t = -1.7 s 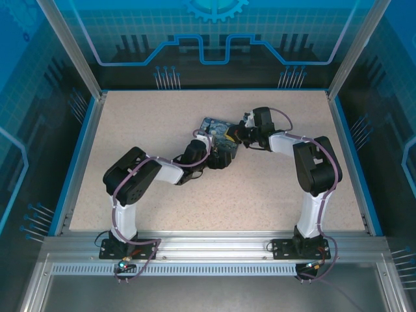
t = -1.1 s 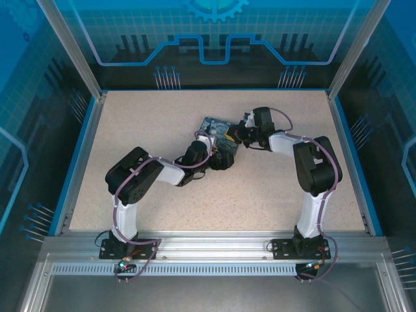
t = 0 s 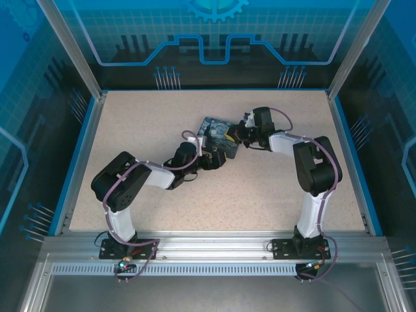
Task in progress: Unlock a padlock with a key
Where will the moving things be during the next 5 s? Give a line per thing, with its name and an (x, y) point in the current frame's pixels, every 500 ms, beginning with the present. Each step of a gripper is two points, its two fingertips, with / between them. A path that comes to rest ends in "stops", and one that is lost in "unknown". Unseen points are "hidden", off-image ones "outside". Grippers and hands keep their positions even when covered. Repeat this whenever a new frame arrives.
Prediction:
robot's left gripper: (208, 152)/(224, 152) (206, 150)/(224, 152) (208, 147)/(226, 149) (212, 146)/(230, 148) (216, 146)/(233, 146) (218, 146)/(233, 145) (217, 148)/(230, 145) (216, 148)/(228, 145) (217, 146)/(228, 143) (217, 148)/(225, 146) (216, 148)/(223, 146)

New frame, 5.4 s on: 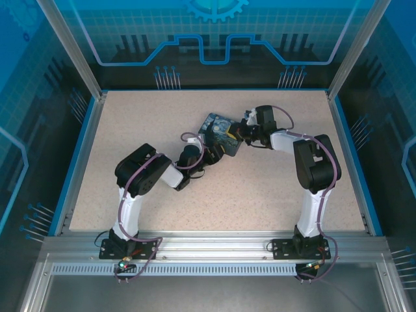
small metal key: hidden hidden hidden hidden hidden hidden hidden (238, 146) (235, 156) stops
robot's left gripper: (215, 147)/(222, 145) (215, 147)/(221, 146) (216, 148)/(220, 147) (216, 148)/(219, 147) (218, 148)/(219, 147) (219, 149)/(220, 148) (219, 153)/(221, 152) (220, 151)/(222, 150) (223, 145)/(224, 144) stops
robot's right gripper: (227, 131)/(227, 131) (227, 131)/(227, 131) (227, 131)/(227, 131) (227, 131)/(227, 132) (227, 131)/(227, 132) (228, 131)/(228, 131) (235, 123)/(235, 123) (240, 134)/(240, 134) (239, 155)/(239, 155) (236, 155)/(236, 155) (237, 162)/(237, 162)

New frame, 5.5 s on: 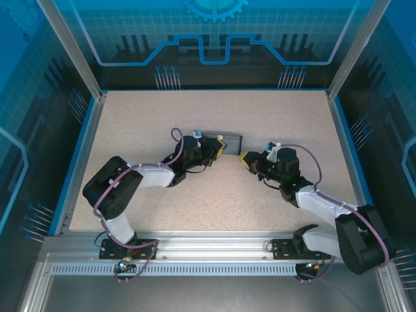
small metal key: (239, 156) (237, 154) (232, 151) (229, 148) stops
robot's right gripper: (242, 155)/(242, 155) (241, 154)/(241, 154) (237, 150)/(237, 150) (233, 146)/(233, 146) stops

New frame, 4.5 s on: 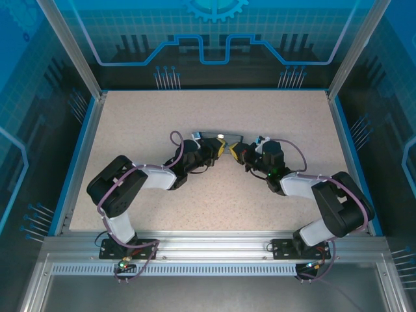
robot's right gripper: (232, 146)/(232, 146) (230, 145)/(230, 145) (228, 143)/(228, 143) (227, 144)/(227, 144) (228, 145)/(228, 145) (227, 144)/(227, 145) (228, 145)/(228, 145) (224, 143)/(224, 143) (228, 144)/(228, 145) (231, 149)/(231, 149) (235, 153)/(235, 153)

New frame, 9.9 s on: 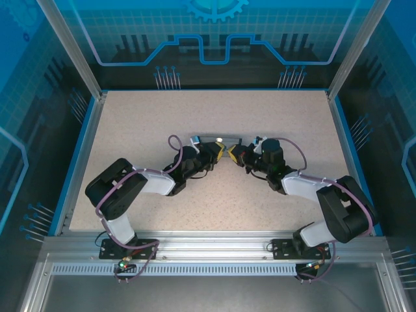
small box with blue painted lid: (220, 146) (218, 145) (216, 143) (215, 141) (213, 139) (212, 139) (211, 139) (212, 138) (214, 139) (218, 142) (220, 144)
small metal key: (227, 150) (226, 148) (223, 145) (222, 144) (221, 144) (220, 144) (220, 144) hidden hidden (228, 151) (229, 152)
robot's right gripper: (230, 149)/(230, 150) (228, 148)/(228, 148) (226, 143)/(226, 143) (224, 143)/(224, 143) (223, 144)/(223, 144) (224, 144)/(224, 144) (222, 142)/(222, 143) (222, 142)/(222, 142) (222, 140)/(224, 149) (226, 137)/(230, 148) (233, 142)/(241, 151)

